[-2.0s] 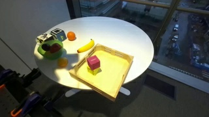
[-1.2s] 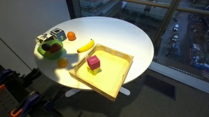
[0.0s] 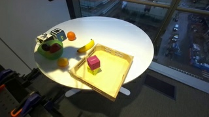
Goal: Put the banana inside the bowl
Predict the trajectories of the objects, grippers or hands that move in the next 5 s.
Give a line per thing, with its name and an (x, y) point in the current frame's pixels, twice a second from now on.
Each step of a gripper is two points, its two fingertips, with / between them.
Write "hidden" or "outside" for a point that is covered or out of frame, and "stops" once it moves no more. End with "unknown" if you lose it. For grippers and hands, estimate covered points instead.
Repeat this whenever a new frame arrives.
gripper: (52, 2)/outside (58, 11)/(46, 5) (63, 21)/(52, 15) (72, 30)/(62, 23) (79, 34)/(70, 27) (84, 34)/(75, 29) (84, 35)/(76, 29) (84, 35)/(76, 29) (84, 36)/(76, 30) (84, 36)/(76, 31) (84, 39)/(77, 34)

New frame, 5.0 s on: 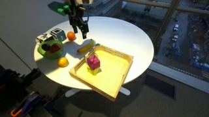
yellow banana: (86, 47) (86, 47) (86, 47) (86, 47) (86, 47) (86, 47) (86, 47) (86, 47) (87, 45) (87, 44) (87, 42)
gripper: (84, 39)/(77, 34) (85, 41)/(77, 36) (86, 43)/(79, 39) (87, 45)/(80, 41) (88, 47)/(80, 43) (89, 50)/(81, 45) (89, 51)/(82, 46) (89, 51)/(82, 47) (87, 52)/(84, 50) (88, 50)/(85, 48) (87, 45)/(84, 43)

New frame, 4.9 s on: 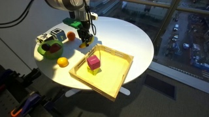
yellow banana: (87, 43) (87, 40) (86, 37) (80, 36) (73, 36) (68, 36) (63, 37) (58, 37) (54, 39) (50, 40) (49, 40)
gripper: (87, 46)/(84, 45) (87, 42)/(84, 40) (86, 41)/(83, 39) (80, 41)/(77, 39) (72, 41)/(69, 39) (65, 41)/(62, 39) (62, 42)/(59, 40) (59, 42)/(55, 40) (54, 43)/(50, 42) (50, 44)/(46, 43) (50, 45)/(46, 43)

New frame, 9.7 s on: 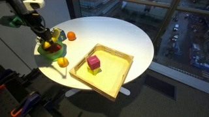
gripper: (53, 45)/(49, 44) (52, 45)/(49, 44) (52, 45)/(49, 44) (52, 48)/(49, 47) (52, 49)/(49, 48) (53, 49)/(49, 48) (53, 48)/(46, 46) (53, 48)/(46, 46) (49, 51)/(41, 48) (44, 52)/(35, 47) (42, 41)/(32, 36)

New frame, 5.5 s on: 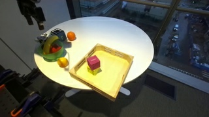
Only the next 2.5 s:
gripper: (41, 30)/(32, 26) (42, 21)/(32, 17) (39, 12)/(30, 9) (30, 6)/(22, 3) (25, 3)/outside (25, 3)/outside

